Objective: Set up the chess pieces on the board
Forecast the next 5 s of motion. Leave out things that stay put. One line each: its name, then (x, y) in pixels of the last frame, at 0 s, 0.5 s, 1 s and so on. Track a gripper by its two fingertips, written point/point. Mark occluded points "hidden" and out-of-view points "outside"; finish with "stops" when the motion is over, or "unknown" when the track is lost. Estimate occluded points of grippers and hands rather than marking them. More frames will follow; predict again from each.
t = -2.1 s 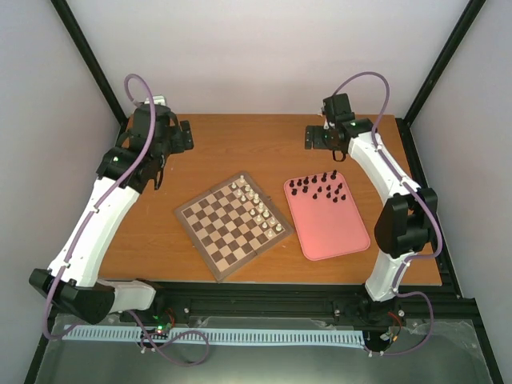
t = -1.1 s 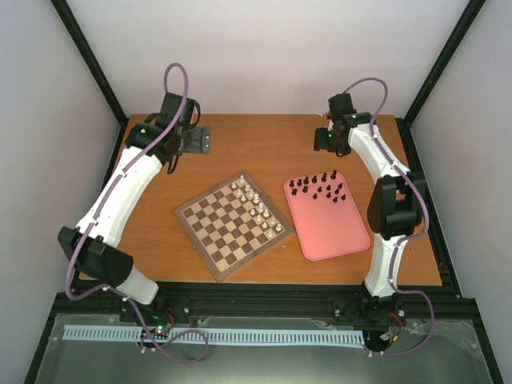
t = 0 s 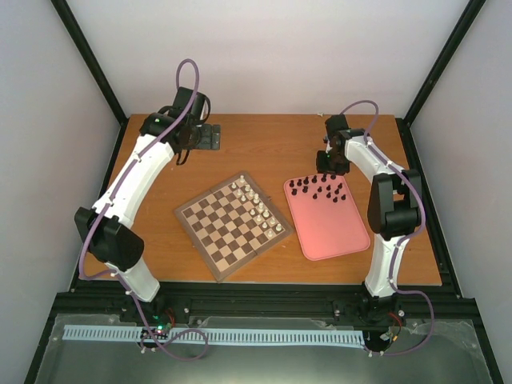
tall black chess piece: (324, 177) (324, 177) (324, 177) (324, 177) (324, 177) (324, 177) (324, 177) (324, 177) (324, 177) (324, 177) (310, 172)
robot's left gripper: (182, 136)/(214, 138) (182, 140)/(214, 142) (181, 142)/(213, 144) stops
robot's right gripper: (320, 172)/(331, 173) (318, 159)/(333, 161) (325, 153)/(341, 154) (324, 163)/(338, 165) (320, 167)/(332, 168) (319, 177)/(329, 177) (319, 179)/(328, 179) (318, 175)/(327, 176) (321, 173)/(326, 173) stops

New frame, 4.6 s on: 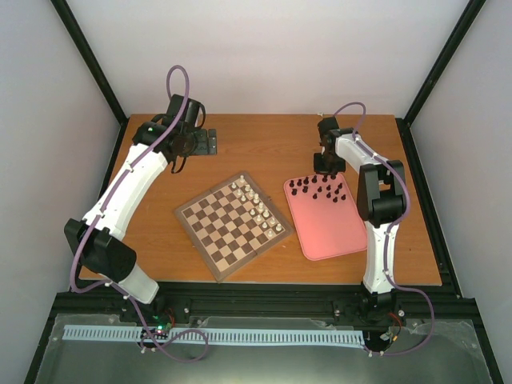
tall black chess piece: (325, 177) (305, 170) (284, 164) hidden hidden hidden hidden hidden (207, 238) stops
robot's left gripper: (179, 143)/(212, 143) (180, 143)/(212, 142) (173, 141)/(206, 139) (118, 130)/(157, 118) (122, 141)/(158, 133) (133, 144)/(168, 138) (139, 147)/(173, 141) stops
robot's right gripper: (324, 174)/(326, 174) (318, 162)/(321, 162) (283, 159)/(285, 159) (241, 190)/(244, 189) (213, 225)/(216, 223) (208, 239)/(210, 237) (202, 237)/(204, 235) stops

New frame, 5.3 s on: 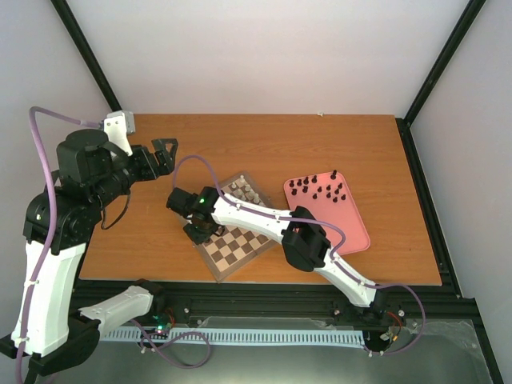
robot's left gripper: (142, 147)/(176, 142) (142, 148)/(176, 143) (142, 148)/(176, 143) (144, 147)/(179, 143) (153, 144)/(188, 140) (158, 144)/(192, 140) (162, 145)/(196, 140) stops
robot's right gripper: (201, 235)/(205, 232) (197, 239)/(204, 232) (190, 230)/(204, 218) (279, 158)/(296, 156) (325, 164)/(340, 165) (328, 167)/(342, 168) (318, 170)/(331, 170) (313, 176)/(325, 175) (309, 179)/(319, 179) (309, 178)/(318, 177) (314, 177)/(316, 176)

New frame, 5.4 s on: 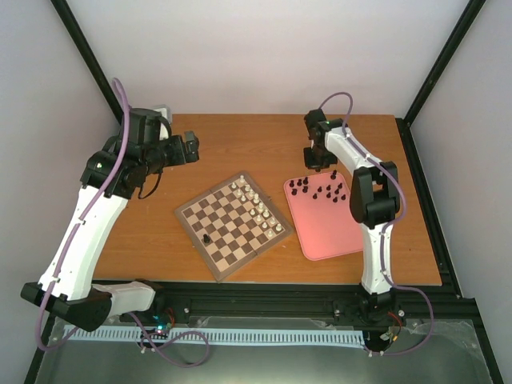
black chess piece: (318, 168) hidden hidden hidden hidden hidden hidden (211, 247) stops
robot's left gripper: (163, 146)/(197, 141) (157, 151)/(191, 146) (146, 155)/(182, 152) (142, 161)/(178, 158) (118, 158)/(156, 152) (101, 155)/(141, 147) (102, 157)/(142, 149) (104, 158)/(144, 151) (104, 158)/(143, 151) (106, 159)/(146, 153) (126, 154)/(165, 149)
robot's right gripper: (316, 168)/(318, 168) (268, 177)/(270, 177) (221, 232)/(223, 230) (214, 242)/(216, 241) (210, 244)/(212, 243) (210, 246)/(211, 245) (209, 246)/(212, 245) (209, 249)/(213, 246) (204, 248)/(216, 240) (218, 188)/(236, 181) (285, 159)/(300, 157)

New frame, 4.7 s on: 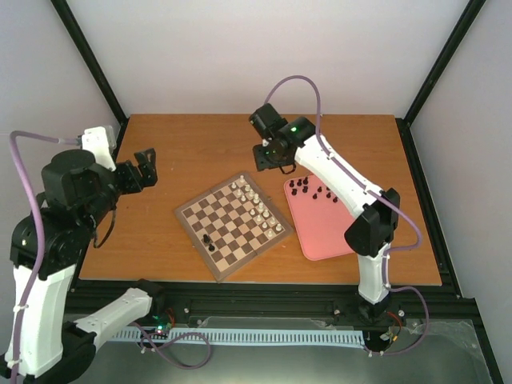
robot's left gripper: (115, 156)/(154, 151) (138, 154)/(175, 149) (145, 149)/(182, 144) (146, 150)/(182, 146) (146, 150)/(182, 146) (147, 151)/(183, 145) (148, 151)/(184, 146) (149, 150)/(185, 145) (149, 150)/(185, 145) (144, 151)/(180, 145) (135, 156)/(171, 149)
robot's right gripper: (260, 163)/(277, 160) (288, 169)/(299, 167) (286, 180)/(294, 178) (286, 180)/(295, 179) (287, 183)/(296, 181) (287, 183)/(295, 181) (288, 183)/(295, 182) (290, 184)/(295, 183) (290, 186)/(293, 185) (281, 165)/(283, 165) (217, 190)/(219, 189)

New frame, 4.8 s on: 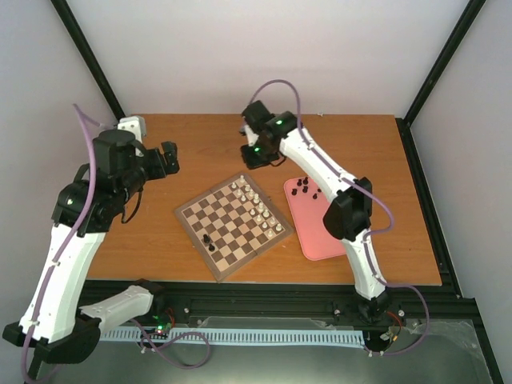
robot's left gripper: (138, 152)/(175, 146) (135, 160)/(171, 154) (134, 169)/(168, 164) (136, 171)/(170, 167) stops
robot's right gripper: (249, 166)/(251, 166) (197, 209)/(200, 208) (189, 211)/(191, 210) (186, 210)/(189, 209) (188, 213)/(190, 212) (186, 213)/(191, 211) (184, 214)/(193, 210) (182, 216)/(191, 212) (181, 216)/(190, 212) (180, 216)/(189, 212) (184, 216)/(194, 213)

